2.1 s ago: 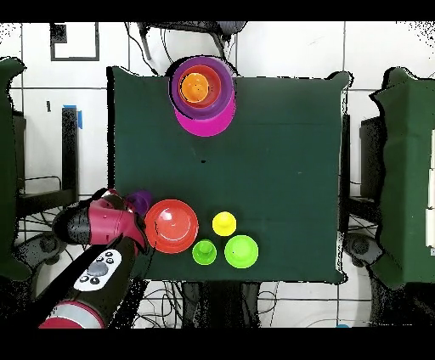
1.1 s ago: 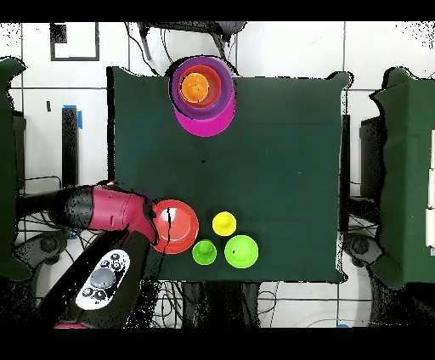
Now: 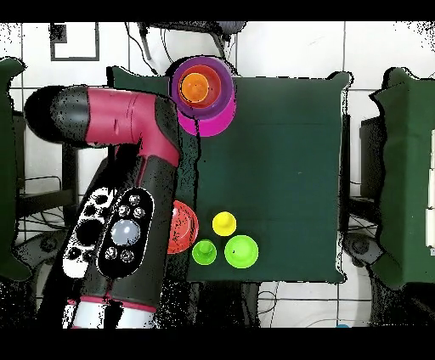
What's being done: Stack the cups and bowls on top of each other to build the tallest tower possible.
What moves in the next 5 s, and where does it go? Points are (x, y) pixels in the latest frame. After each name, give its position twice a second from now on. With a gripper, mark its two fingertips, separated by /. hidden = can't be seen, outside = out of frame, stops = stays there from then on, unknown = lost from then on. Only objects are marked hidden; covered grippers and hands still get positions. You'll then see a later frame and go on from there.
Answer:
gripper: (136, 121)/(136, 121) (155, 88)/(155, 88) (163, 78)/(163, 78) (164, 80)/(164, 80) (168, 79)/(168, 79) (175, 73)/(175, 73) (181, 68)/(181, 68) (186, 70)/(186, 70) (188, 70)/(188, 70) (187, 68)/(187, 68) (186, 73)/(186, 73)

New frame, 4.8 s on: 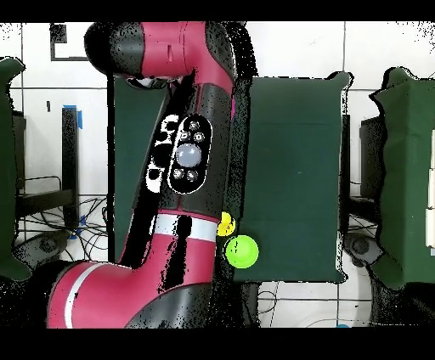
gripper: (185, 69)/(185, 69) (187, 78)/(187, 78) (179, 72)/(191, 81) (177, 65)/(189, 75) (176, 54)/(189, 65) (182, 57)/(195, 70) (200, 69)/(212, 82) (219, 94)/(229, 107) (228, 115)/(237, 127) (236, 135)/(245, 146) (257, 158)/(266, 170)

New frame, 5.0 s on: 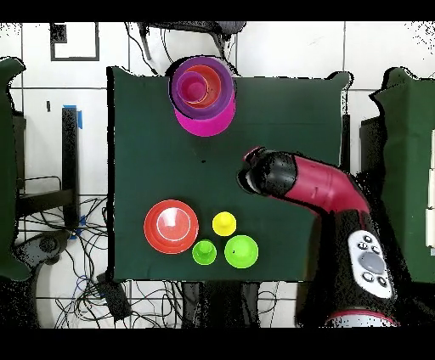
gripper: (257, 158)/(266, 170) (276, 184)/(284, 195) (262, 200)/(272, 210) (247, 210)/(257, 218) (242, 211)/(252, 219) (243, 214)/(253, 222) (238, 224)/(249, 232) (241, 234)/(252, 240) (242, 240)/(253, 246) (241, 251)/(252, 257) (240, 258)/(250, 265)

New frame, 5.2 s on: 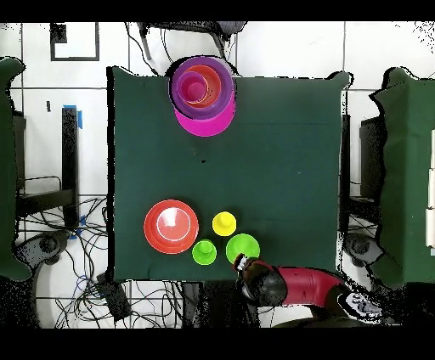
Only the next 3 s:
light green bowl: (243, 250) (243, 250) (243, 250) (243, 250) (241, 249) (244, 245) (249, 232)
gripper: (241, 259)/(252, 266) (243, 261)/(253, 267) (244, 259)/(255, 266) (247, 255)/(257, 261) (253, 253)/(253, 254) (255, 252)/(255, 253) (262, 238)/(262, 238)

